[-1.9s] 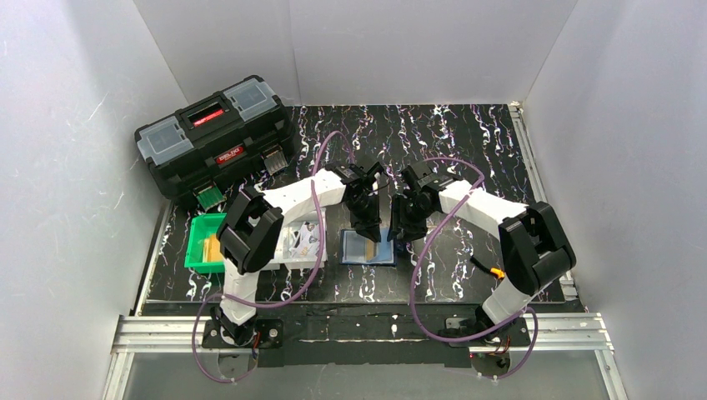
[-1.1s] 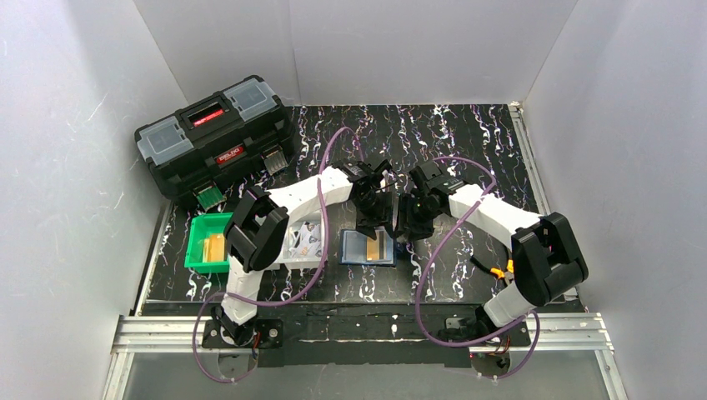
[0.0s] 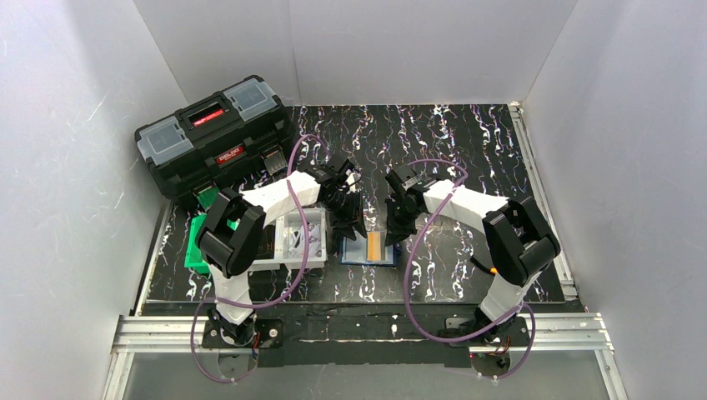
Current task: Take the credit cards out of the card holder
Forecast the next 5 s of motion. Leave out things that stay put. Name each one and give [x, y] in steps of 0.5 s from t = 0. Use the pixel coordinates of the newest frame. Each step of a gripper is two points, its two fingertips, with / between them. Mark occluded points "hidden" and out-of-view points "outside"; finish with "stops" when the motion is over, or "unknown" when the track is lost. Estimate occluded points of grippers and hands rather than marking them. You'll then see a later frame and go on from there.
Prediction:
orange credit card: [374, 246] [375, 247] [376, 248] [376, 248] [373, 248] [365, 245] [354, 236] hidden hidden hidden hidden
left gripper: [353, 240]/[367, 238] [360, 244]/[372, 242] [366, 249]/[376, 247] [368, 250]/[374, 249] [366, 251]/[370, 250] [359, 249]/[362, 247] [350, 239]/[353, 237] [321, 223]/[325, 222] [279, 206]/[286, 205] [253, 207]/[260, 207] [236, 214]/[243, 214]
right gripper: [386, 244]/[392, 244] [386, 246]/[393, 246] [387, 248]/[393, 248] [387, 248]/[393, 248] [387, 248]/[393, 249] [387, 248]/[393, 249] [388, 246]/[395, 248] [384, 233]/[398, 236] [376, 213]/[402, 219] [376, 216]/[405, 222] [378, 224]/[407, 230]

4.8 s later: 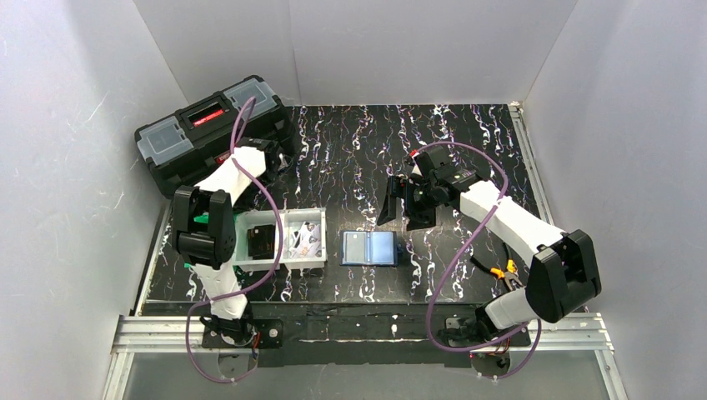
left gripper: [239, 212]/[245, 212] [232, 219]/[238, 219] [236, 219]/[245, 218] [244, 216]/[257, 214] [282, 217]/[306, 213] [297, 215]/[325, 209] [292, 209]/[319, 203] [298, 213]/[324, 206] [316, 224]/[338, 218] [343, 241]/[360, 239] [349, 245]/[368, 243]
right gripper: [378, 224]/[407, 230] [378, 224]/[407, 230] [376, 226]/[405, 231] [373, 228]/[403, 232] [363, 237]/[393, 239] [355, 243]/[382, 243] [352, 246]/[373, 244] [358, 248]/[372, 246] [371, 250]/[377, 249] stops

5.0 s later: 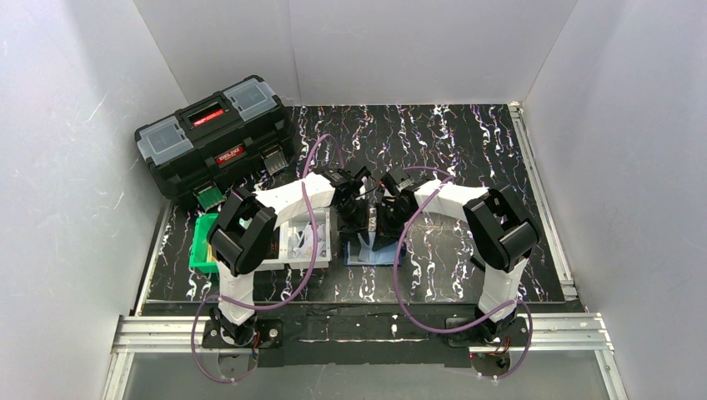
blue card holder: [373, 249] [377, 247] [380, 246] [383, 248] [383, 249] [382, 250] [382, 250] [383, 250] [387, 252] [390, 253] [393, 253]
dark gray credit card: [360, 248] [365, 247] [368, 246] [370, 248] [369, 249] [369, 250] [369, 250] [371, 250] [373, 251] [378, 252] [380, 252]
left gripper: [349, 245]/[368, 243] [353, 247]/[366, 246] [354, 248]/[367, 246] [376, 238]/[384, 237] [386, 241]/[400, 240] [374, 233]/[394, 232] [349, 221]/[368, 219] [350, 251]/[360, 249] [353, 251]/[363, 249] [357, 253]/[367, 251] [359, 253]/[369, 251]
right gripper: [372, 250]/[378, 249] [376, 249]/[382, 248] [374, 228]/[383, 230] [396, 216]/[408, 219] [410, 217]/[423, 221] [404, 226]/[418, 228] [387, 234]/[400, 236] [376, 242]/[382, 244] [376, 246]/[383, 248] [380, 245]/[388, 250] [385, 246]/[391, 250]

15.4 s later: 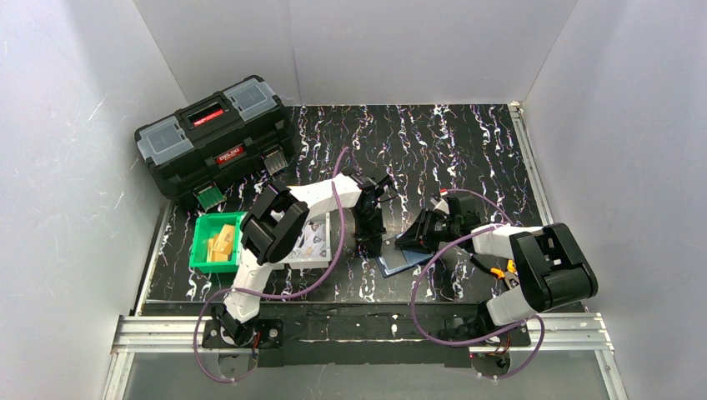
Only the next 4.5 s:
blue card holder: [403, 253] [403, 253] [403, 254] [402, 255] [401, 255] [399, 254] [390, 250] [387, 249] [382, 246] [380, 245]
dark gray credit card: [392, 254] [392, 254] [392, 254] [390, 254] [388, 254] [386, 253] [377, 248] [374, 246] [369, 242] [368, 241]
left gripper: [372, 257]/[380, 256] [372, 257]/[380, 256] [372, 257]/[380, 256] [370, 256]/[378, 255] [369, 255]/[377, 254] [367, 254]/[375, 253] [356, 247]/[365, 247] [353, 244]/[362, 244] [345, 239]/[355, 239] [345, 240]/[355, 240]

